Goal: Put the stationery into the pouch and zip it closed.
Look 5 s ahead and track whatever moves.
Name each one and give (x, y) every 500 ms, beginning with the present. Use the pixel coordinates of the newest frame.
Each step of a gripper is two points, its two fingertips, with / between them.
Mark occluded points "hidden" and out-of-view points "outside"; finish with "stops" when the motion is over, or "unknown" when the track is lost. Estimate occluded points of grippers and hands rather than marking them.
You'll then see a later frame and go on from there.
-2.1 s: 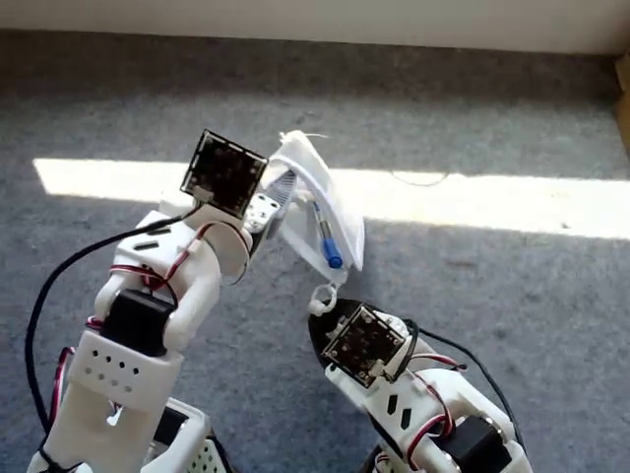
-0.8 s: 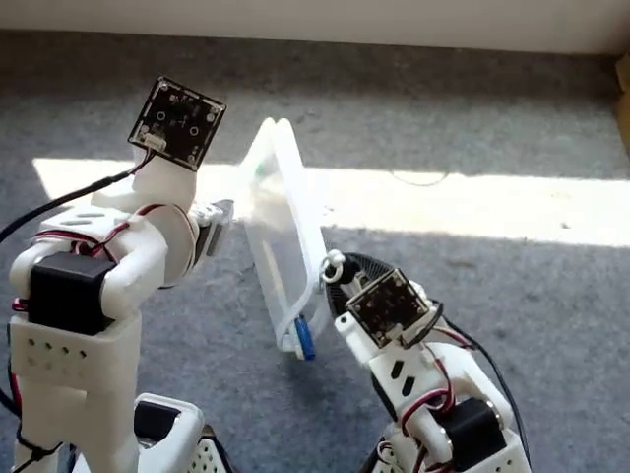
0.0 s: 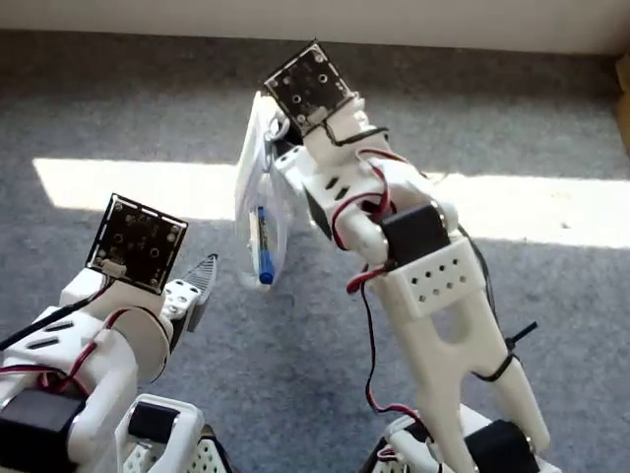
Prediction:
white mesh zipper pouch: (262, 192) (244, 200) (231, 189) (257, 202) (293, 208) (327, 207) (362, 205) (381, 204) (389, 202) (388, 198) (377, 195)
blue-capped pen: (262, 225) (245, 219) (223, 199) (254, 209) (292, 219) (325, 225) (358, 230) (375, 231) (381, 227) hidden hidden
left gripper: (160, 236)/(217, 254) (203, 244)/(242, 265) (173, 208)/(215, 217) (183, 197)/(231, 203) (213, 200)/(264, 212) (251, 209)/(302, 232) (288, 218)/(339, 251) (310, 232)/(357, 273) (322, 249)/(361, 297) (333, 251)/(368, 300) (342, 243)/(363, 283)
right gripper: (272, 126)/(285, 115) (255, 121)/(269, 109) (280, 158)/(293, 146) (295, 240)/(306, 226) (309, 281)/(321, 267) (327, 287)/(339, 275) (344, 294)/(358, 282) (355, 292)/(371, 281) (363, 285)/(379, 274) (364, 269)/(387, 257) (354, 266)/(382, 255)

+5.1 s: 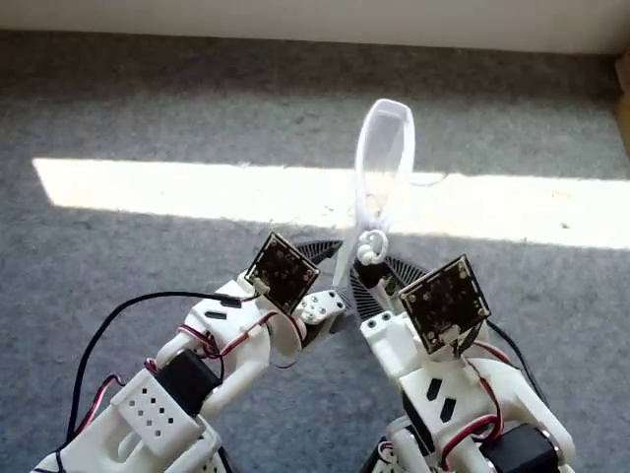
white mesh zipper pouch: (375, 194) (374, 191) (380, 194) (385, 197) (391, 200) (390, 191) (386, 194) (385, 194) (374, 212) (349, 228) (343, 228)
blue-capped pen: hidden hidden hidden hidden hidden (362, 221) (360, 221) (355, 222) (348, 234) (320, 259) (307, 269)
left gripper: (344, 241)/(361, 280) (349, 236)/(357, 257) (342, 234)/(362, 258) (335, 232)/(367, 258) (328, 230)/(371, 258) (332, 218)/(370, 246) (348, 219)/(364, 235) (349, 221)/(360, 233) (340, 235)/(351, 247) (319, 251)/(330, 261) (312, 251)/(322, 262)
right gripper: (351, 266)/(380, 255) (345, 269)/(374, 260) (358, 263)/(385, 255) (371, 257)/(396, 249) (384, 250)/(408, 243) (368, 255)/(394, 246) (368, 259)/(393, 250) (368, 259)/(393, 250) (395, 227)/(418, 215) (386, 219)/(415, 200) (365, 248)/(390, 227)

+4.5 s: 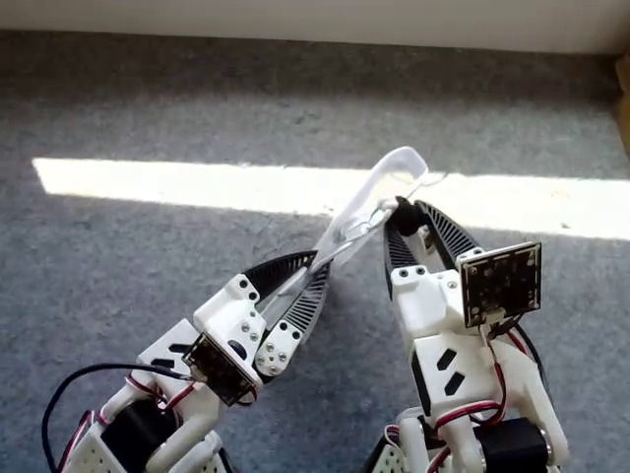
white mesh zipper pouch: (349, 228) (343, 228) (340, 230) (340, 231) (327, 224) (319, 224) (317, 221) (314, 221) (311, 221) stops
blue-capped pen: (320, 259) (307, 269) (302, 273) hidden hidden hidden hidden hidden hidden hidden hidden
left gripper: (319, 251)/(330, 261) (312, 251)/(322, 262) (310, 250)/(320, 263) (311, 252)/(321, 266) (289, 240)/(303, 270) (285, 238)/(296, 270) (277, 235)/(289, 265) stops
right gripper: (386, 219)/(415, 200) (365, 248)/(390, 227) (369, 280)/(392, 265) (338, 307)/(360, 289) (303, 293)/(325, 269) (287, 285)/(309, 262) (285, 279)/(307, 258) (289, 274)/(321, 245) (293, 270)/(335, 231) (295, 264)/(342, 222) (286, 255)/(321, 227)

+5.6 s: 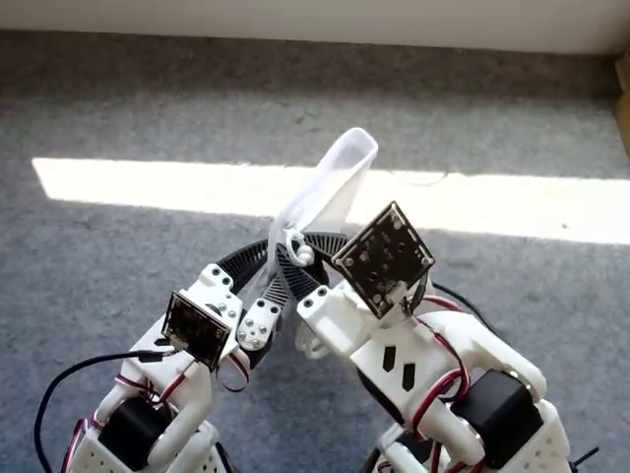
white mesh zipper pouch: (309, 224) (308, 229) (308, 234) (305, 241) (292, 252) (280, 263) (276, 270) (278, 272) (280, 263) (285, 241) (273, 227)
left gripper: (277, 238)/(292, 266) (273, 236)/(291, 267) (270, 234)/(290, 269) (267, 232)/(289, 268) (260, 234)/(285, 256) (254, 237)/(281, 245) (253, 237)/(279, 241) (256, 237)/(278, 242) (259, 228)/(286, 236) (266, 206)/(302, 219) (259, 196)/(280, 202)
right gripper: (277, 244)/(295, 233) (275, 248)/(294, 232) (272, 251)/(292, 231) (273, 249)/(292, 227) (282, 229)/(300, 212) (291, 208)/(309, 196) (307, 198)/(326, 185) (325, 197)/(345, 181) (330, 187)/(351, 171) (332, 171)/(354, 162) (310, 139)/(333, 130)

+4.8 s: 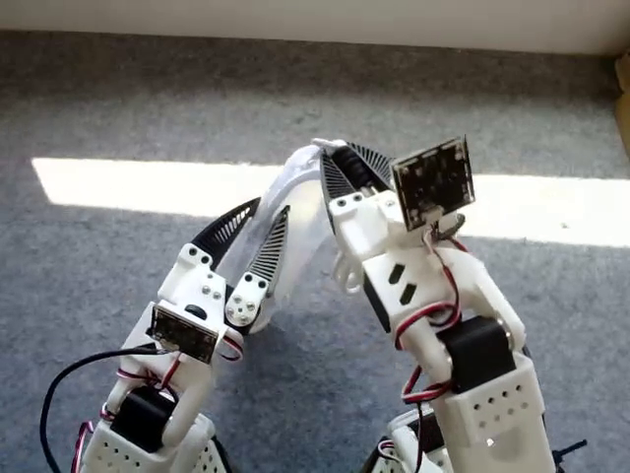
white mesh zipper pouch: (278, 235) (267, 217) (252, 189) (259, 139) (266, 109) (276, 164) (287, 218) (292, 255) (287, 277) (288, 286) (288, 292)
left gripper: (261, 197)/(288, 206) (256, 194)/(268, 197) (238, 180)/(249, 182) (248, 106)/(259, 109) (251, 60)/(268, 65) (230, 123)/(266, 137) (210, 186)/(265, 210) (196, 226)/(266, 257) (187, 246)/(266, 283) (199, 270)/(267, 311) (211, 285)/(270, 329)
right gripper: (322, 151)/(345, 142) (291, 122)/(314, 111) (282, 105)/(305, 95) (292, 63)/(316, 54) (300, 43)/(323, 35) (296, 110)/(319, 100) (293, 177)/(315, 166) (288, 230)/(307, 217) (283, 280)/(296, 265) (276, 309)/(289, 293) (272, 325)/(285, 308)

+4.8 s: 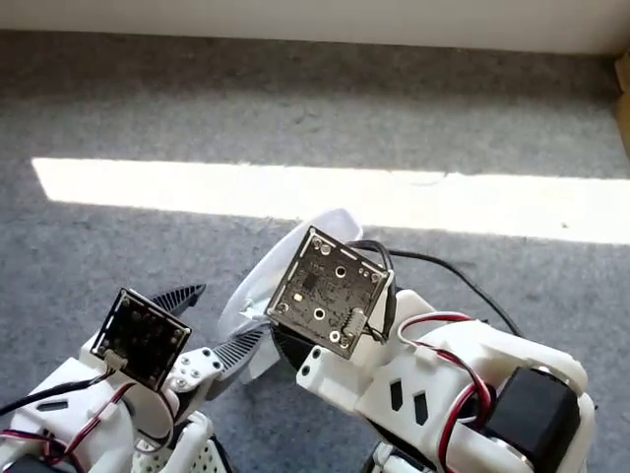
white mesh zipper pouch: (288, 291) (286, 294) (284, 298) (280, 302) (269, 310) (258, 317) (262, 309) (268, 300) (267, 297) stops
left gripper: (206, 285)/(268, 328) (220, 285)/(273, 329) (234, 286)/(278, 330) (243, 287)/(280, 328) (234, 288)/(270, 310) (225, 290)/(261, 293) (234, 285)/(260, 291) (238, 295)/(257, 301) (235, 297)/(252, 305) (230, 296)/(247, 307) (226, 296)/(243, 308)
right gripper: (272, 326)/(285, 309) (273, 323)/(286, 307) (275, 321)/(288, 305) (276, 312)/(290, 297) (278, 282)/(293, 267) (280, 251)/(296, 236) (298, 228)/(315, 213) (364, 226)/(380, 211) (346, 259)/(360, 243) (303, 300)/(315, 283) (269, 333)/(280, 314)

